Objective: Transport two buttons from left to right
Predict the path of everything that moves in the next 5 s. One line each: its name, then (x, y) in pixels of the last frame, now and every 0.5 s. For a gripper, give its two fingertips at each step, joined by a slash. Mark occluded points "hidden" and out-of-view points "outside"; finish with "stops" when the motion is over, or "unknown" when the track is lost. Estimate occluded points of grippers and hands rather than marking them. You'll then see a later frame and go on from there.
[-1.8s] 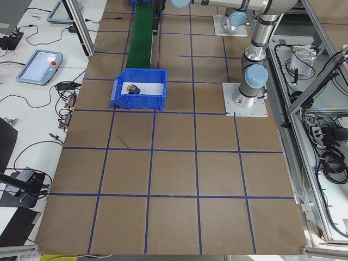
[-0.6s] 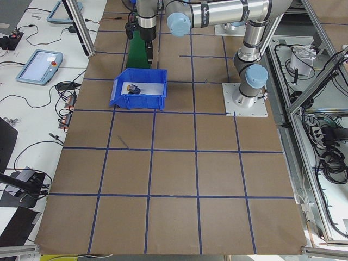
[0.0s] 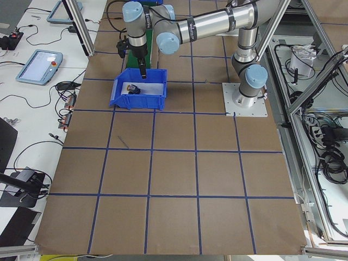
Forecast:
red push button: (133, 91) (133, 91) (133, 91) (133, 91) (133, 91) (133, 91) (133, 91) (133, 91) (131, 87) (129, 82) (130, 72)
robot's left gripper: (145, 78)/(143, 67) (134, 82)/(133, 71) (126, 84)/(125, 73) (130, 87)/(128, 77) (134, 89)/(131, 78) (136, 91)/(132, 81) (136, 93)/(132, 83) (135, 91)/(132, 84) (133, 88)/(131, 82) (132, 80)/(130, 75) (132, 68)/(130, 63)

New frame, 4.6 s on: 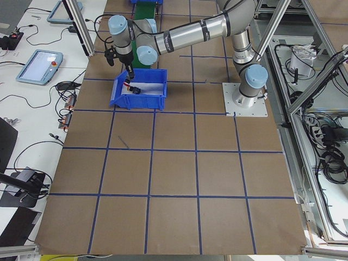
red push button: (128, 81) (130, 69) (131, 58) (133, 52) (136, 52) (139, 52) hidden hidden hidden hidden hidden
robot's left gripper: (132, 79)/(130, 73) (132, 64)/(130, 58) (134, 48)/(133, 43) (137, 50)/(135, 45) (137, 50)/(136, 46) (138, 50)/(135, 42) (129, 57)/(127, 48) (123, 75)/(123, 64) (122, 82)/(125, 71) (124, 88)/(127, 78) (130, 91)/(132, 84)
robot's right gripper: outside outside outside outside outside outside outside outside outside outside (164, 8)/(160, 1)

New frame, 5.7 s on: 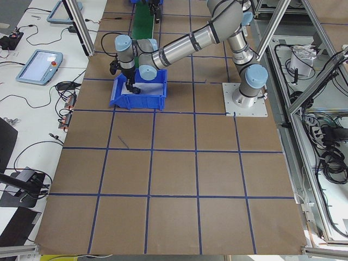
yellow push button: (134, 89) (134, 89) (132, 88) (131, 84) (132, 72) (134, 60) (135, 54) (136, 56) (137, 59) stops
robot's left gripper: (132, 92)/(133, 84) (132, 93)/(134, 85) (132, 93)/(133, 87) (130, 89)/(130, 84) (131, 78)/(131, 73) (133, 61)/(133, 57) (136, 56)/(136, 51) (137, 59)/(137, 55) (137, 59)/(138, 55) (136, 59)/(136, 49) (137, 52)/(136, 42)
robot's right gripper: (157, 25)/(152, 18) (152, 34)/(147, 27) (152, 39)/(146, 32) (150, 40)/(145, 33) (149, 39)/(144, 33) (148, 39)/(143, 33) (147, 39)/(144, 35) (144, 28)/(142, 25) (143, 1)/outside outside outside

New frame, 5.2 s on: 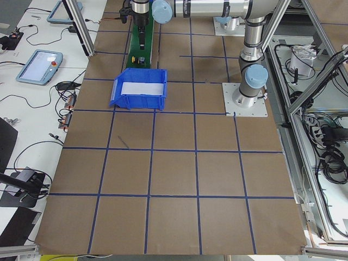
yellow push button: (138, 60) (138, 58) (138, 57) (139, 56) (139, 55) (139, 54) (140, 52) (140, 51) (140, 49) (140, 48) (140, 46)
robot's left gripper: (141, 50)/(140, 40) (146, 48)/(146, 38) (146, 49)/(145, 39) (147, 49)/(146, 39) (151, 48)/(150, 38) (157, 47)/(157, 37) (162, 49)/(161, 39) stops

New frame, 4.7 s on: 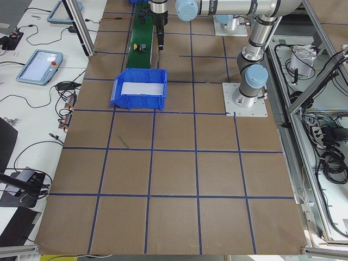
yellow push button: (140, 47) (140, 45) (140, 44) (140, 43) (140, 42) (140, 40) (141, 39) (141, 38) (141, 37) (140, 31) (139, 25)
robot's right gripper: outside outside outside (140, 5)/(140, 1) (140, 14)/(142, 9) (141, 22)/(144, 17) (142, 32)/(145, 27) (143, 37)/(146, 31) (143, 39)/(145, 34) (143, 40)/(145, 35) (142, 36)/(143, 33)

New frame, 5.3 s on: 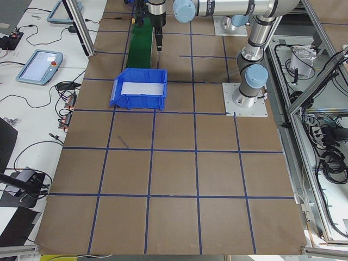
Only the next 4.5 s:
robot's right gripper: (140, 27)/(141, 24) (144, 5)/(144, 2) outside outside outside outside outside outside stops

